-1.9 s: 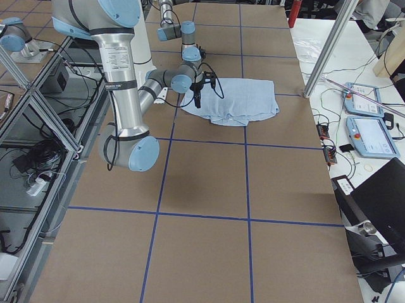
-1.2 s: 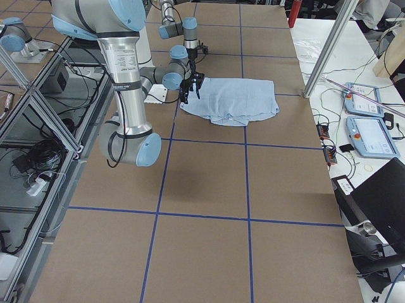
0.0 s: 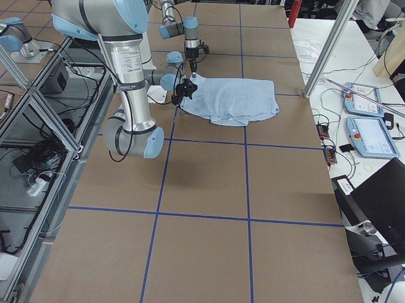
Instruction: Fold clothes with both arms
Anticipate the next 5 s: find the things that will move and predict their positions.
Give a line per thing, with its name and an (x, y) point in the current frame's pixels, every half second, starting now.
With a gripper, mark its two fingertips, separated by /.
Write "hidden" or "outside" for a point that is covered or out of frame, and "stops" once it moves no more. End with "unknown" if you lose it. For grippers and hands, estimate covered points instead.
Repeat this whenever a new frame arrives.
light blue shirt: (232, 100) (232, 100) (232, 100) (232, 100) (231, 99) (231, 98) (231, 97) (222, 94) (215, 92) (208, 91) (213, 93)
robot's left gripper: (194, 78)/(194, 78) (194, 78)/(194, 78) (194, 78)/(194, 78) (194, 78)/(194, 78) (194, 78)/(194, 78) (195, 78)/(195, 78) (192, 73)/(192, 74) (181, 63)/(181, 63) (170, 52)/(170, 52) (175, 56)/(175, 56) (199, 57)/(200, 57)
robot's right gripper: (190, 99)/(180, 107) (189, 101)/(179, 108) (188, 102)/(180, 108) (187, 102)/(180, 107) (184, 104)/(183, 105) (186, 103)/(186, 103) (186, 98)/(186, 98) (179, 86)/(178, 86) (168, 77)/(168, 77) (176, 79)/(176, 79) (195, 82)/(195, 82)

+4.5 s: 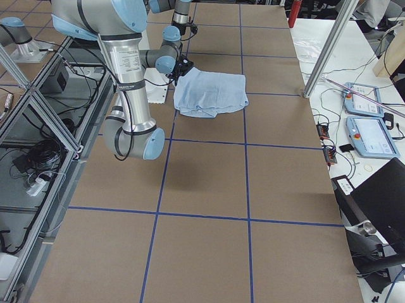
light blue shirt: (208, 91) (213, 93) (217, 95) (221, 95) (223, 94) stops
robot's left gripper: (175, 56)/(175, 56) (199, 57)/(200, 57) (223, 62)/(223, 62) (236, 62)/(236, 62) (240, 68)/(240, 68) (240, 69)/(240, 69) (239, 67)/(241, 69) (244, 58)/(248, 62) (252, 34)/(254, 38) (246, 10)/(244, 17) (237, 3)/(233, 9)
robot's right gripper: (176, 79)/(176, 79) (195, 82)/(195, 82) (220, 87)/(220, 87) (236, 88)/(235, 88) (243, 90)/(243, 90) (246, 91)/(246, 91) (248, 90)/(246, 94) (255, 91)/(253, 102) (264, 119)/(268, 131) (258, 157)/(266, 173) (246, 174)/(253, 193)

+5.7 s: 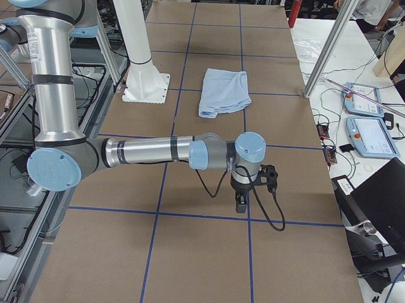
robot's right gripper: (238, 187)/(239, 209) (232, 185)/(231, 207) (227, 183)/(225, 205) (222, 184)/(219, 206) (221, 186)/(218, 208) (222, 186)/(218, 208) (223, 185)/(219, 207) (223, 185)/(220, 207) (223, 185)/(220, 207) (223, 185)/(220, 207) (223, 190)/(220, 212)

